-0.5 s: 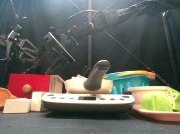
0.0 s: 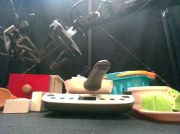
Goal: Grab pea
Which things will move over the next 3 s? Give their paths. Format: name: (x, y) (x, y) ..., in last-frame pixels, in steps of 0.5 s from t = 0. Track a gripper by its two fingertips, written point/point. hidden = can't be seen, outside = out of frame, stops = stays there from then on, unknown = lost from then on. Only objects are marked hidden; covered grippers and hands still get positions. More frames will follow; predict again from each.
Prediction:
right gripper: (39, 57)/(51, 68) (56, 50)/(64, 63) (73, 43)/(77, 57) (83, 38)/(84, 53) (84, 39)/(85, 54) stops

